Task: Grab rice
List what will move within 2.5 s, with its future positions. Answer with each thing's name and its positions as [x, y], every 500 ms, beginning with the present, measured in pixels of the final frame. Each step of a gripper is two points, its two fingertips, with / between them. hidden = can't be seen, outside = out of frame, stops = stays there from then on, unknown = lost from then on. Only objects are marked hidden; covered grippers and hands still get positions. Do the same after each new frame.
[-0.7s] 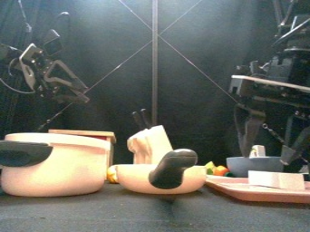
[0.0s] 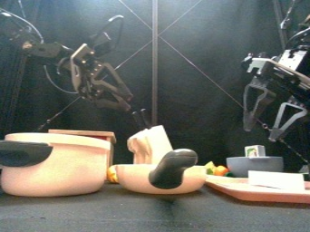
left gripper: [129, 109]/[131, 98] [156, 148]/[165, 142] [165, 155]/[174, 152] [167, 164]/[174, 160] [166, 169]/[172, 165] [163, 170]/[168, 168]
right gripper: [247, 130]/[272, 140] [253, 141]/[277, 151] [255, 148]/[277, 157] [256, 152]/[279, 161] stops

